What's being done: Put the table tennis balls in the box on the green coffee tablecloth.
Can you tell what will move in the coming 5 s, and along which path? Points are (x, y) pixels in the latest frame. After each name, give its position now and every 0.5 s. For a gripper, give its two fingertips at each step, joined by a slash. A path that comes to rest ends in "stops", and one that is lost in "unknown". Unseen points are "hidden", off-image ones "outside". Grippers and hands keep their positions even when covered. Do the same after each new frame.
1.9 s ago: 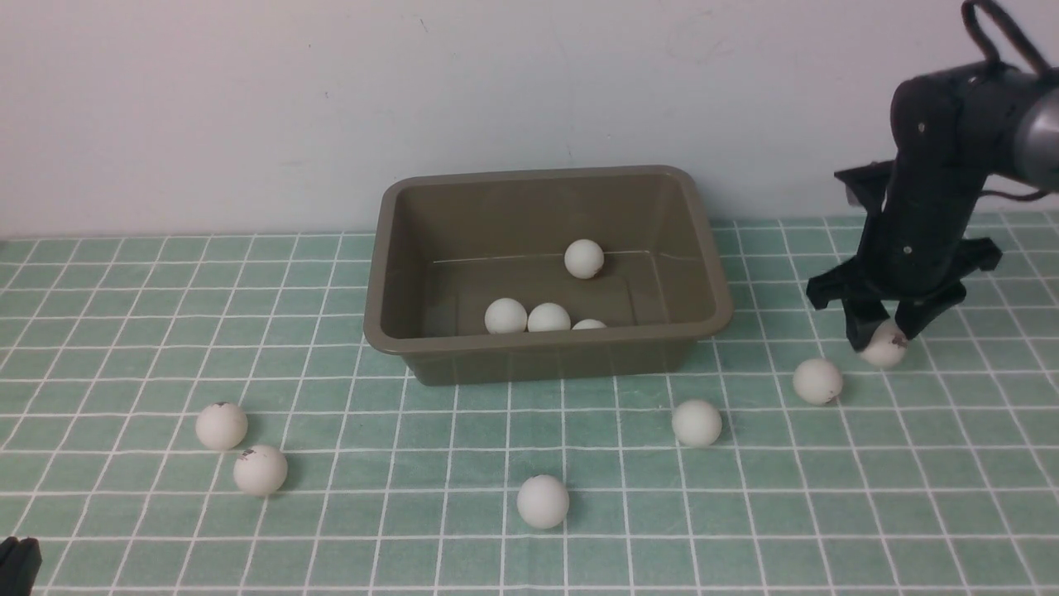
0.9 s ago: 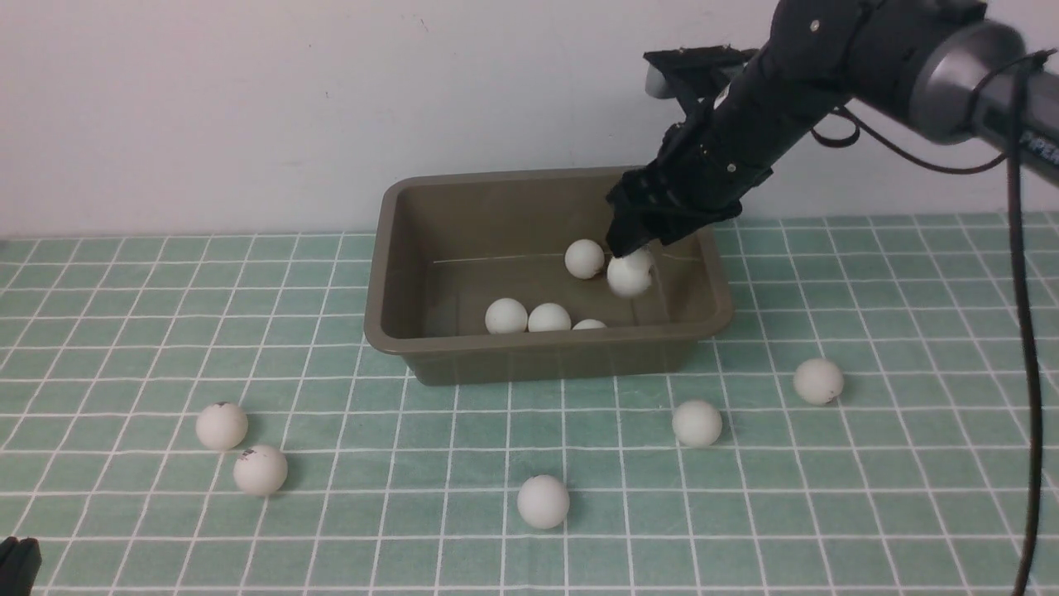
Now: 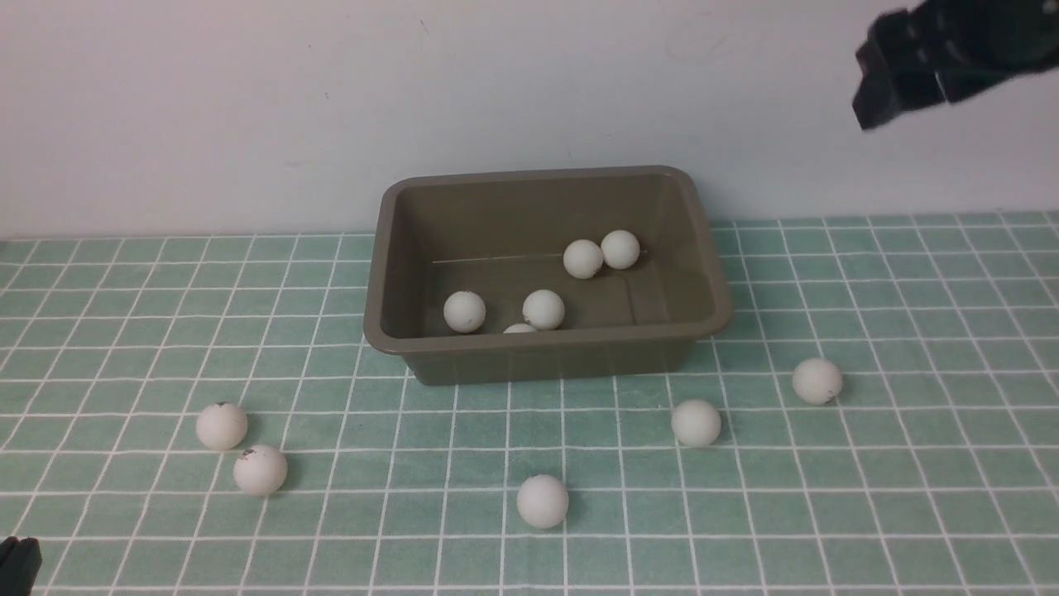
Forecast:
white table tennis ball: (817, 381) (817, 381) (817, 381) (782, 334) (722, 257) (641, 250) (603, 311) (588, 311) (579, 301) (570, 292) (561, 283)
right gripper: (865, 121)/(908, 104) (826, 336)/(900, 315) (797, 363)/(865, 346) (753, 331)/(812, 316) (697, 259)/(748, 245) (619, 256)/(662, 242) (629, 222)/(665, 206) (727, 138)/(779, 123) (729, 205)/(785, 188) (703, 310)/(759, 290) (677, 416)/(733, 392)

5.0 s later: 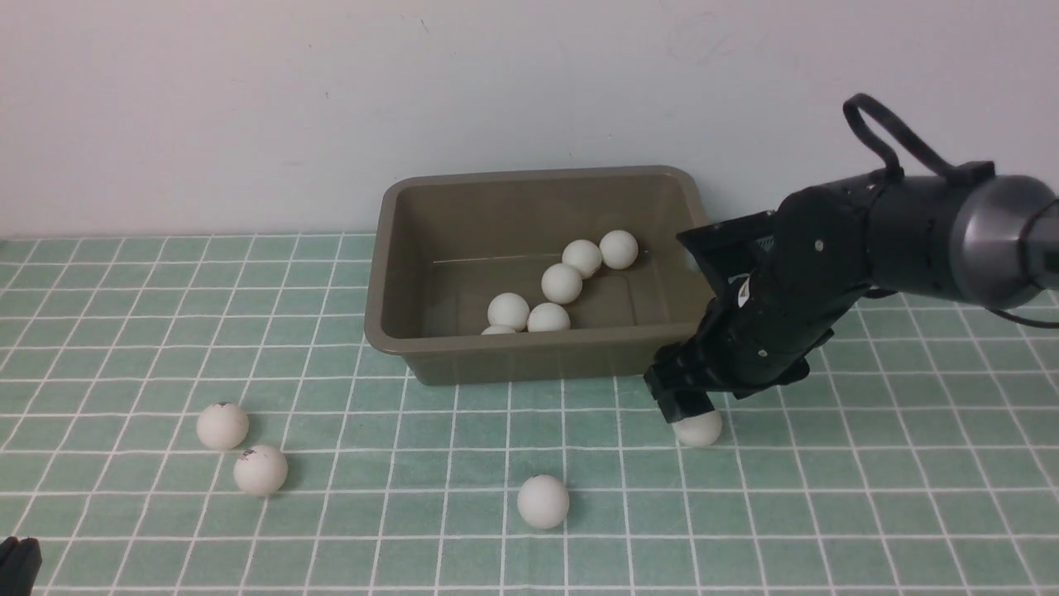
white table tennis ball: (697, 422) (700, 424) (706, 430) (710, 459) (695, 402) (634, 273) (606, 310) (596, 296) (599, 295) (602, 295) hidden
right gripper: (677, 416)/(733, 392) (680, 425)/(730, 406) (684, 436)/(730, 419) (690, 465)/(736, 445) (672, 407)/(720, 391) (616, 278)/(657, 265) (587, 268)/(627, 268) (589, 225)/(630, 207) (492, 325)/(531, 323) (435, 419)/(477, 429) (467, 485)/(516, 492)

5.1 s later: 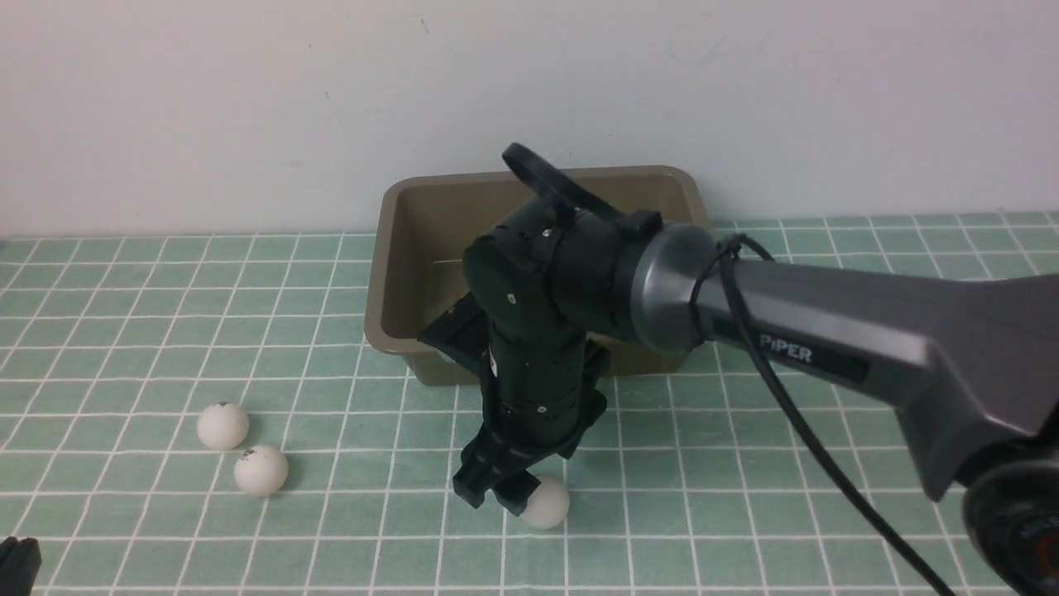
white table tennis ball: (543, 500) (546, 500) (512, 390) (540, 286) (594, 326) hidden hidden hidden hidden hidden hidden
right gripper: (470, 498)/(520, 505) (477, 523)/(531, 526) (446, 413)/(495, 416) (472, 286)/(514, 288) (513, 278)/(546, 290) outside outside outside outside outside outside

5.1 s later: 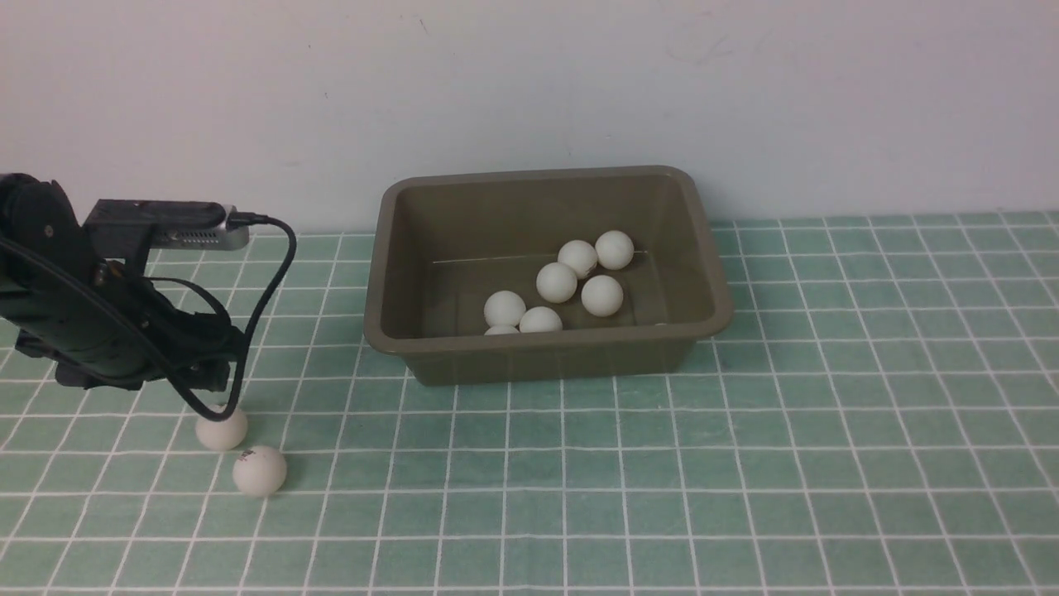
white table tennis ball: (222, 425) (218, 423) (245, 341) (341, 214) (421, 300) (443, 322) stops
white table tennis ball: (260, 470) (260, 470) (260, 470) (260, 470) (260, 470) (260, 470) (260, 470) (260, 470) (260, 470) (268, 456) (328, 347)
left gripper: (192, 356)/(220, 386) (193, 395)/(242, 409) (226, 332)/(276, 343) (342, 191)/(381, 206) (459, 234)/(490, 243) (424, 283)/(464, 296) (334, 336)/(389, 355) (244, 388)/(314, 413) (226, 433)/(295, 457) (242, 454)/(302, 475) (305, 349)/(359, 361)

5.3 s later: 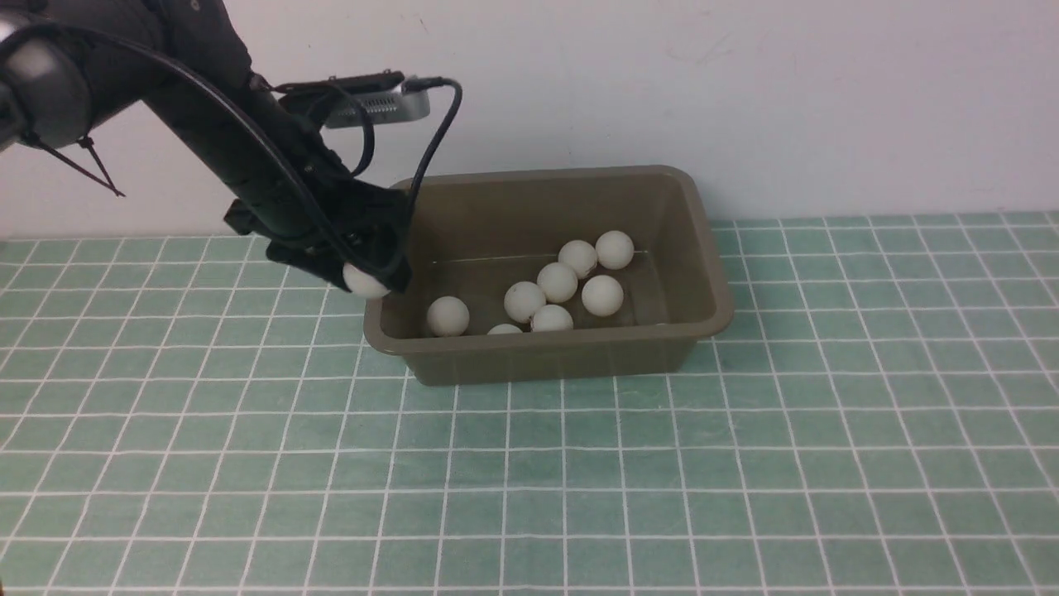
white table tennis ball: (614, 250) (618, 250) (627, 249) (637, 249) stops
white table tennis ball: (367, 275) (439, 249) (465, 281) (491, 312) (501, 324) stops
left gripper: (347, 278)/(397, 285) (416, 224)/(449, 240) (418, 187)/(424, 215) (420, 150)/(400, 190) (376, 183)/(337, 264) (238, 232)/(133, 472) outside outside outside outside outside

